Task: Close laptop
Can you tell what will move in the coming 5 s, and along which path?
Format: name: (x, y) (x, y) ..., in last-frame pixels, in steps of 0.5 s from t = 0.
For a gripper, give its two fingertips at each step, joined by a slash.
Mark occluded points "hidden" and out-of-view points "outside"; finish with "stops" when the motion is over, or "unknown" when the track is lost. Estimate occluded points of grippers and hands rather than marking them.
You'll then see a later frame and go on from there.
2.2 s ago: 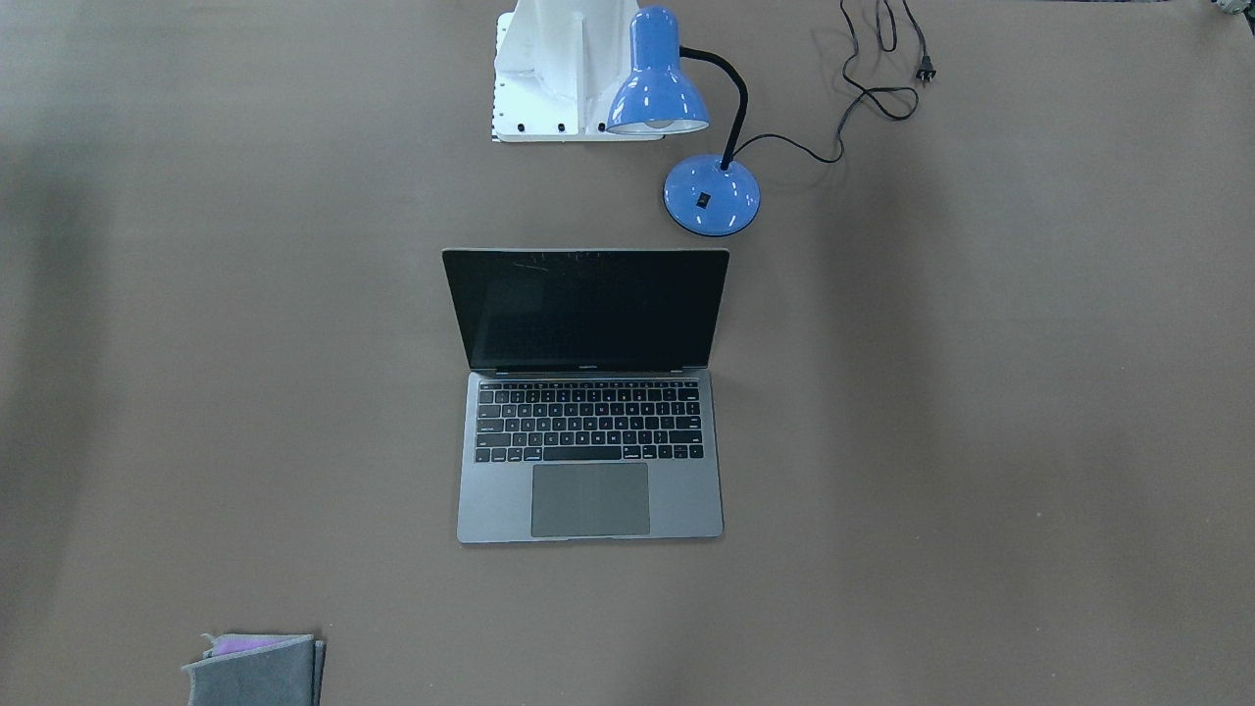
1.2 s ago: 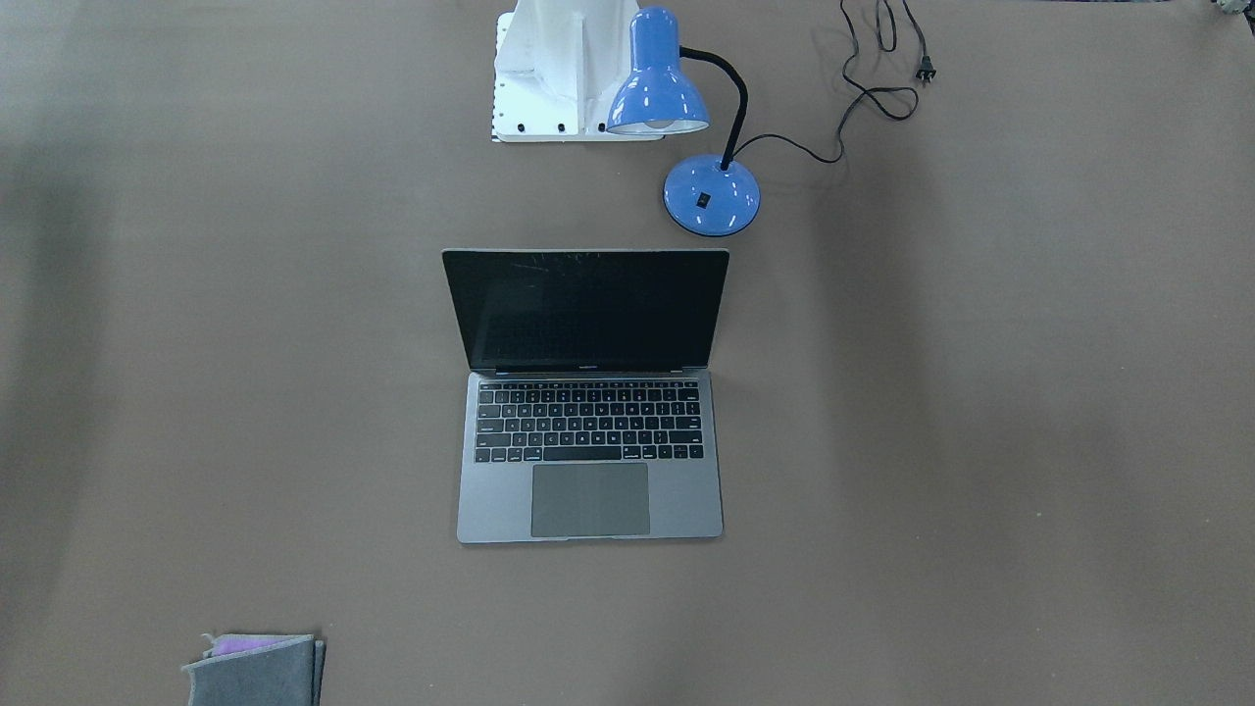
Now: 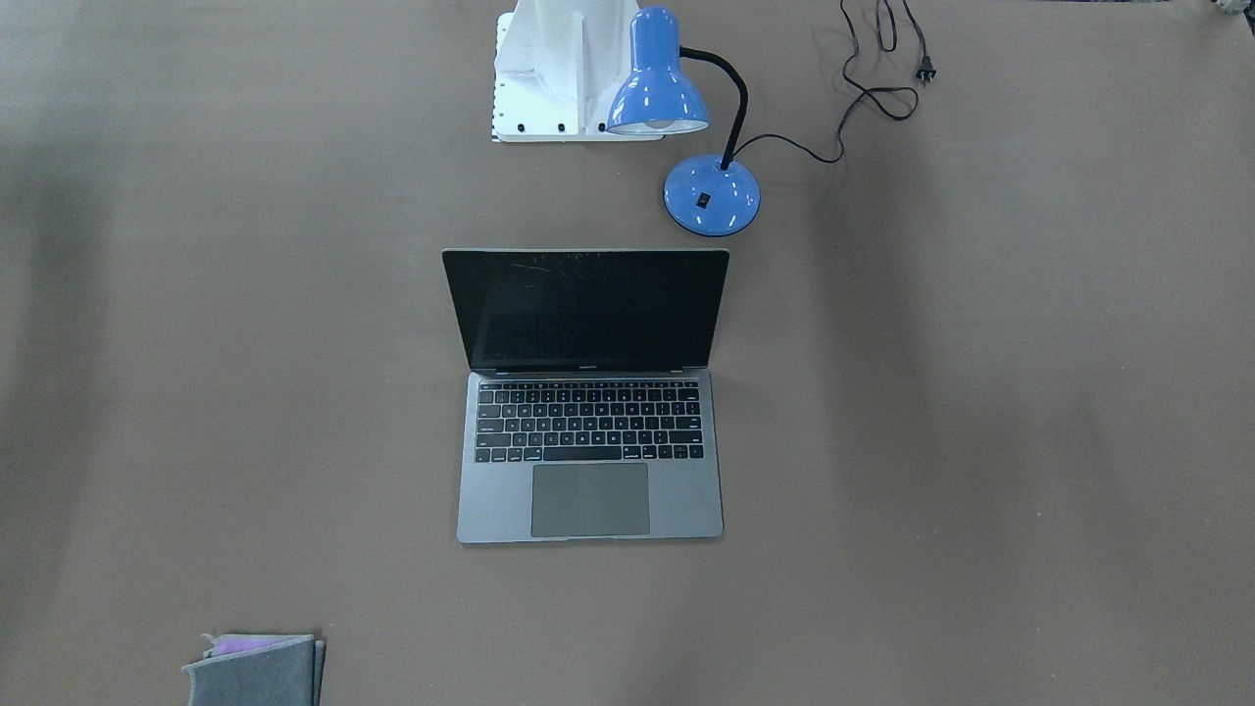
robot's left gripper: outside outside outside outside (1173, 208)/(1173, 208) (943, 192)/(943, 192) (784, 183)/(784, 183) (715, 206)/(715, 206) (705, 229)/(705, 229) (695, 249)/(695, 249) (689, 274)/(689, 274)
robot's right gripper: outside outside outside outside (78, 212)/(72, 214) (310, 195)/(310, 195) (422, 180)/(422, 180) (467, 217)/(467, 217) (480, 250)/(480, 250) (474, 263)/(474, 263) (478, 287)/(478, 287)

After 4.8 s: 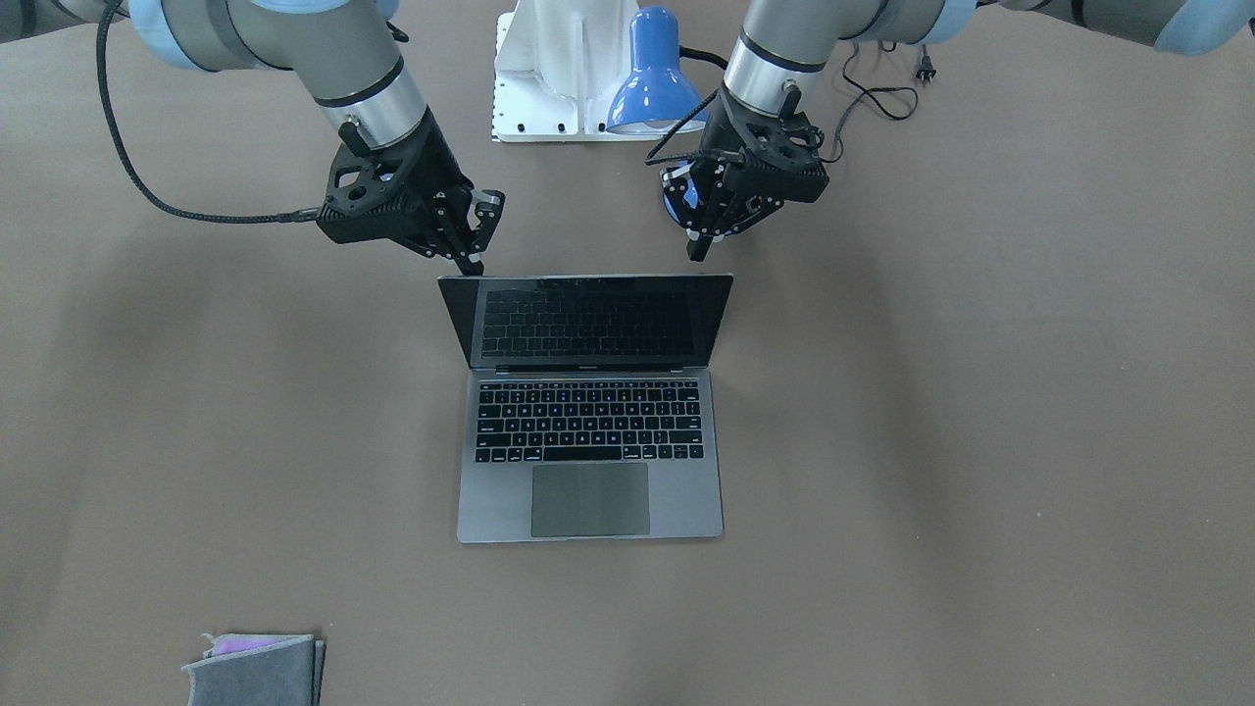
gray laptop: (586, 408) (587, 431) (588, 453) stops
robot's left gripper: (691, 263)/(691, 263) (693, 307)/(693, 307) (695, 379)/(695, 379) (686, 455)/(686, 455) (691, 487)/(691, 487) (687, 494)/(687, 494) (781, 454)/(781, 454) (1074, 310)/(1074, 310) outside outside outside
robot's right gripper: (477, 276)/(477, 276) (482, 316)/(482, 316) (495, 390)/(495, 390) (514, 467)/(514, 467) (518, 492)/(518, 492) (516, 495)/(516, 495) (406, 457)/(406, 457) (79, 335)/(79, 335) outside outside outside

